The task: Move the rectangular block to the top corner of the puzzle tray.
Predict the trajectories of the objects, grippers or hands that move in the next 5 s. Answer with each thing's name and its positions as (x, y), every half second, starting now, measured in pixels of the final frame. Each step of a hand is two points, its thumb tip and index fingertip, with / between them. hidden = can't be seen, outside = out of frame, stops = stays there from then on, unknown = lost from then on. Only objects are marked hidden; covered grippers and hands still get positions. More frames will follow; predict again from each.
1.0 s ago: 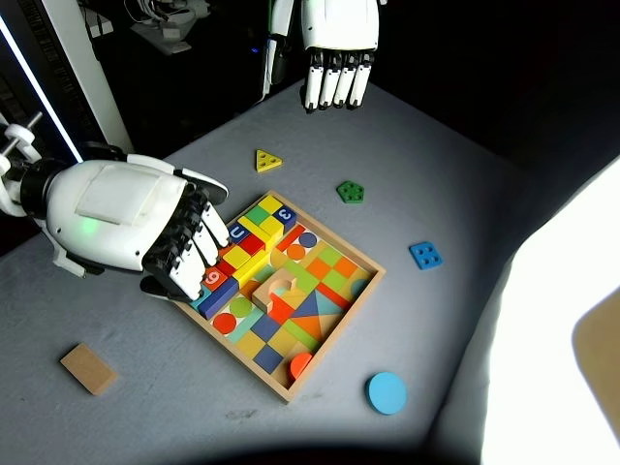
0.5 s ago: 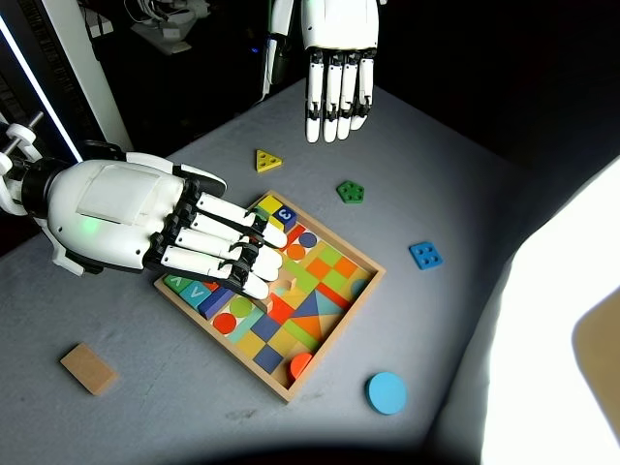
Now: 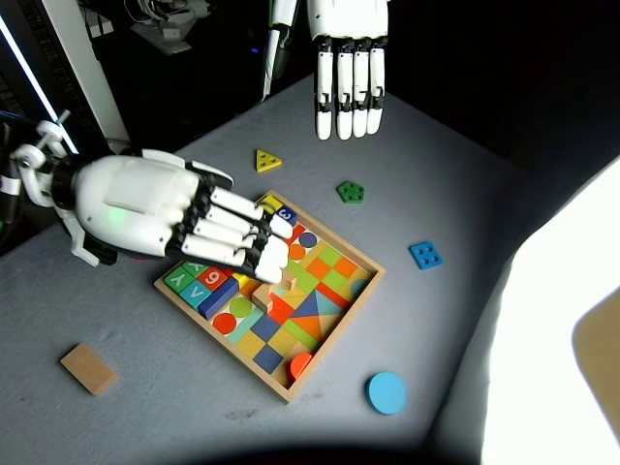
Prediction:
left robot hand: (232, 183)/(290, 233) (246, 203)/(294, 264) (241, 211)/(270, 269) (246, 210)/(272, 272) (254, 206)/(283, 266) (255, 211)/(282, 269) (256, 216)/(281, 272) (257, 223)/(280, 277) (259, 236)/(280, 290) (261, 249)/(280, 305) (262, 265)/(282, 322)
right robot hand: (265, 94)/(324, 138) (265, 94)/(331, 133) (265, 77)/(325, 137) (263, 76)/(317, 139) (260, 75)/(311, 139) stops

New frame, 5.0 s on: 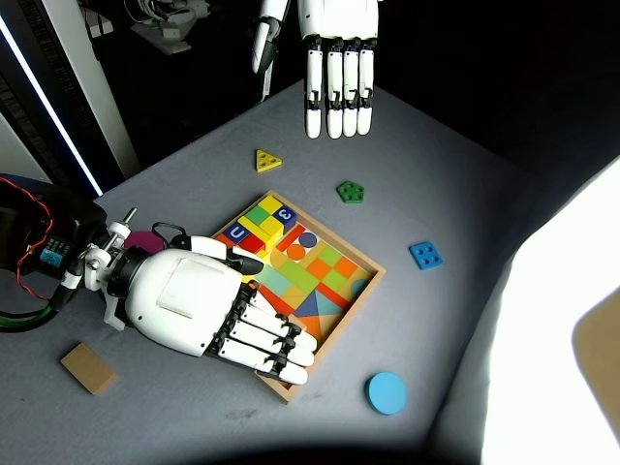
left robot hand: (262, 265)/(282, 322) (265, 279)/(284, 339) (270, 282)/(288, 343) (274, 292)/(288, 355) (280, 290)/(293, 353) (274, 286)/(292, 348) (273, 289)/(292, 353) (275, 294)/(292, 357) (278, 293)/(294, 359) (242, 247)/(267, 322) (217, 214)/(245, 281)

